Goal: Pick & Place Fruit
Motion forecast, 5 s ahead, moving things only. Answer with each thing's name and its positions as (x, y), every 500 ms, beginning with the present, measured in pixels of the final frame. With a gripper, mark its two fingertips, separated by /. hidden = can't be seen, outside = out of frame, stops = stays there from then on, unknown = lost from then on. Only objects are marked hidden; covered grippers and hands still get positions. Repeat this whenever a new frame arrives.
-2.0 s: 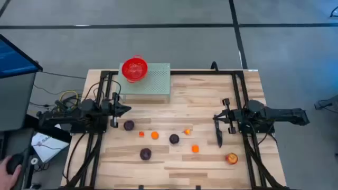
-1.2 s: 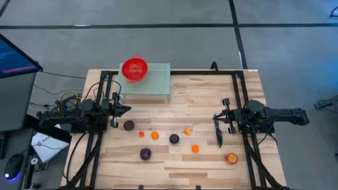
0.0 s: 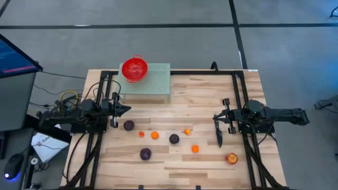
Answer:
purple plum: (129, 126) (129, 126) (129, 126) (129, 126) (129, 126) (129, 126) (136, 124) (145, 122) (154, 121) (155, 119) (156, 118)
robot's left gripper: (131, 108)/(131, 108) (137, 107)/(137, 107) (149, 119)/(149, 121) (128, 124)/(132, 131) (123, 120)/(130, 127) (127, 122)/(134, 128) (130, 125)/(135, 131) (154, 116)/(153, 123) (159, 116)/(153, 124) (160, 114)/(154, 123) (161, 113)/(155, 121)
robot's right gripper: (213, 119)/(212, 119) (212, 119)/(212, 119) (213, 119)/(213, 119) (213, 119)/(212, 119) (213, 119)/(213, 119) (213, 119)/(213, 119) (213, 119)/(213, 119) (225, 115)/(225, 115) (191, 116)/(191, 114) (164, 124)/(164, 111) (153, 125)/(154, 113)

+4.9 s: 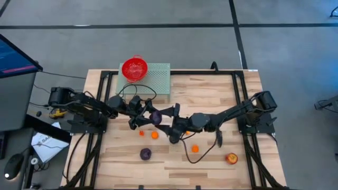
purple plum: (156, 118) (156, 118) (157, 119) (158, 116) (159, 112) (159, 110) (158, 109) (156, 107) (146, 96) (139, 73) (138, 66)
robot's left gripper: (161, 113)/(155, 121) (161, 113)/(155, 121) (161, 111)/(153, 121) (156, 99)/(157, 110) (158, 105)/(161, 112) (158, 105)/(162, 113) (159, 106)/(162, 112) (159, 106)/(162, 112) (151, 96)/(154, 102) (140, 73)/(143, 75) (138, 65)/(144, 67)
robot's right gripper: (154, 125)/(156, 112) (153, 123)/(154, 113) (156, 122)/(157, 113) (168, 116)/(170, 105) (158, 112)/(160, 102) (155, 114)/(156, 104) (154, 114)/(156, 103) (156, 115)/(158, 103) (170, 113)/(174, 101) (163, 114)/(167, 102) (163, 114)/(167, 103)

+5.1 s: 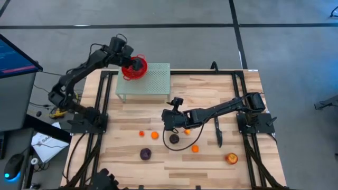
purple plum: (146, 154) (146, 154) (146, 154) (146, 154) (146, 154) (146, 154) (146, 154) (148, 149) (153, 136) (158, 125) (159, 124)
robot's left gripper: (137, 64)/(143, 66) (133, 62)/(141, 66) (130, 55)/(137, 60) (133, 76)/(137, 83) (144, 118)/(144, 125) (141, 146)/(138, 155) (148, 148)/(144, 162) (148, 148)/(145, 160) (155, 134)/(154, 144) (162, 122)/(159, 129) (162, 123)/(159, 130)
robot's right gripper: (163, 114)/(167, 103) (163, 116)/(167, 104) (163, 116)/(167, 105) (178, 113)/(180, 102) (176, 117)/(180, 106) (173, 115)/(178, 104) (172, 117)/(177, 105) (173, 120)/(177, 108) (175, 125)/(176, 112) (162, 127)/(163, 115) (157, 131)/(156, 117)

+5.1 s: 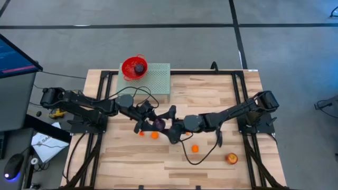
purple plum: (159, 125) (162, 131) (165, 129) (163, 123) (161, 124) (161, 124) (161, 124) (161, 124) (161, 124) (150, 111) (134, 79)
robot's left gripper: (162, 123)/(159, 130) (162, 122)/(157, 130) (161, 118)/(155, 133) (161, 121)/(158, 135) (161, 118)/(159, 131) (165, 118)/(163, 132) (165, 118)/(164, 132) (165, 118)/(164, 131) (165, 119)/(164, 131) (156, 113)/(159, 125) (124, 64)/(135, 72)
robot's right gripper: (157, 130)/(156, 118) (159, 133)/(157, 124) (168, 139)/(166, 131) (161, 124)/(159, 118) (162, 129)/(159, 124) (161, 128)/(158, 124) (160, 128)/(158, 123) (160, 127)/(158, 123) (161, 127)/(158, 122) (166, 120)/(165, 112) (157, 130)/(158, 119)

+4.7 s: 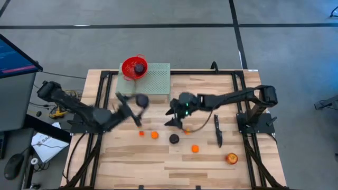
purple plum: (142, 101) (129, 65) (129, 66) stops
dark round fruit: (174, 139) (174, 139) (174, 139) (174, 139) (174, 139) (174, 139) (174, 139) (174, 139) (172, 129) (159, 100) (138, 62)
robot's left gripper: (141, 92)/(149, 103) (127, 60)/(137, 67) (128, 58)/(137, 62) (124, 57)/(135, 61) (122, 53)/(133, 58) (145, 81)/(149, 92) (158, 127)/(156, 137) (157, 129)/(156, 140) (148, 121)/(148, 132) (136, 109)/(139, 118) (136, 109)/(140, 118)
robot's right gripper: (164, 124)/(165, 114) (157, 130)/(157, 119) (156, 130)/(157, 119) (156, 131)/(157, 120) (156, 129)/(157, 118) (174, 131)/(175, 119) (181, 147)/(178, 134) (173, 146)/(171, 133) (174, 141)/(173, 132) (151, 95)/(151, 84) (135, 66)/(138, 58)

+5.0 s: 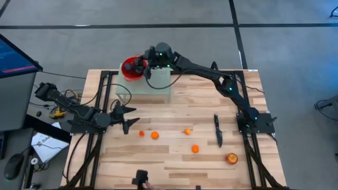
dark round fruit: (138, 62) (145, 78) (152, 94) (156, 108) (157, 116) (157, 117) (157, 118) (156, 117) (153, 111) (154, 112) (150, 110)
robot's left gripper: (136, 109)/(140, 118) (137, 109)/(140, 118) (137, 110)/(139, 119) (148, 124)/(146, 135) (157, 118)/(157, 127) (158, 110)/(159, 122) (159, 113)/(159, 123) (159, 114)/(159, 123) (154, 105)/(156, 114) stops
robot's right gripper: (135, 66)/(138, 58) (133, 67)/(135, 60) (142, 84)/(141, 75) (164, 124)/(158, 116) (161, 122)/(155, 114) (160, 123)/(153, 116) (159, 123)/(152, 115) (161, 122)/(153, 113) (169, 117)/(164, 107) (166, 111)/(162, 101) (175, 114)/(171, 104)

